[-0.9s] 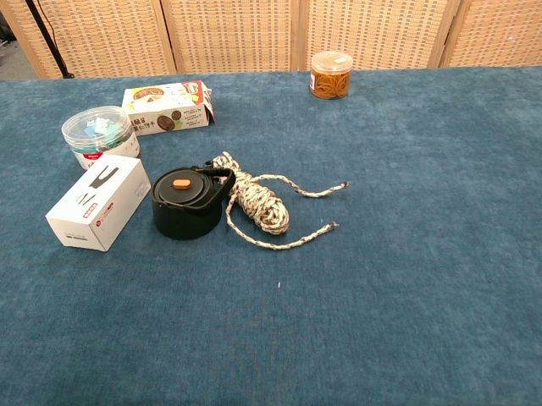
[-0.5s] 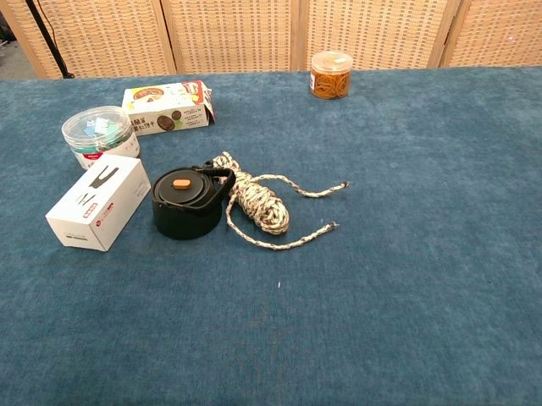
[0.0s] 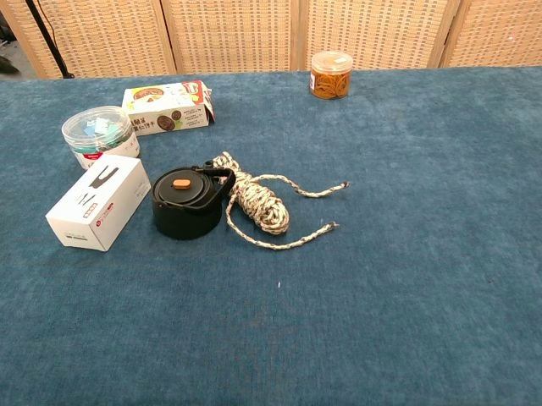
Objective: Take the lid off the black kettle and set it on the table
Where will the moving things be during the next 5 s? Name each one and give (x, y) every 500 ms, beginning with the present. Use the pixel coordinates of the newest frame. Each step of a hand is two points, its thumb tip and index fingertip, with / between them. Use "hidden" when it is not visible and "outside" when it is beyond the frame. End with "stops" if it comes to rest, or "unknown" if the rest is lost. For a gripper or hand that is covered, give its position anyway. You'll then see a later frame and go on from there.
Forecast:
black kettle lid with orange knob: (181, 187) (181, 187) (181, 187) (181, 187) (181, 187) (181, 187) (182, 187) (180, 184) (168, 167) (132, 182) (88, 233)
left robot hand: outside (101, 171)/(121, 142) (143, 177)/(154, 160) (162, 182)/(170, 167) (171, 187)/(180, 173) (176, 191)/(185, 177) (178, 191)/(184, 178) (176, 185)/(180, 173) (162, 169)/(166, 157) (123, 184)/(129, 171) (79, 234)/(86, 222)

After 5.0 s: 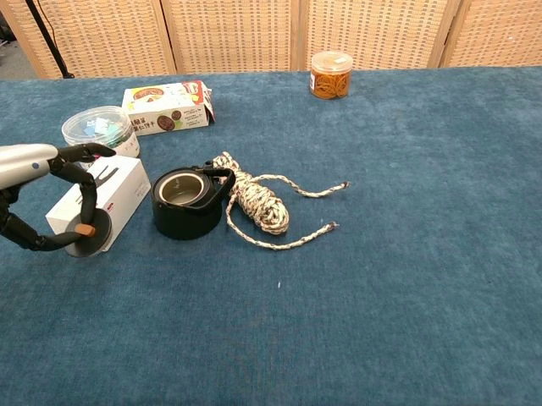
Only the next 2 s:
black kettle lid with orange knob: (88, 233) (117, 244) (127, 245) (119, 261) (119, 261)
left robot hand: (79, 234)/(86, 222) (108, 246)/(114, 233) (119, 244)/(126, 233) (94, 229)/(111, 196) (22, 178)/(59, 108)

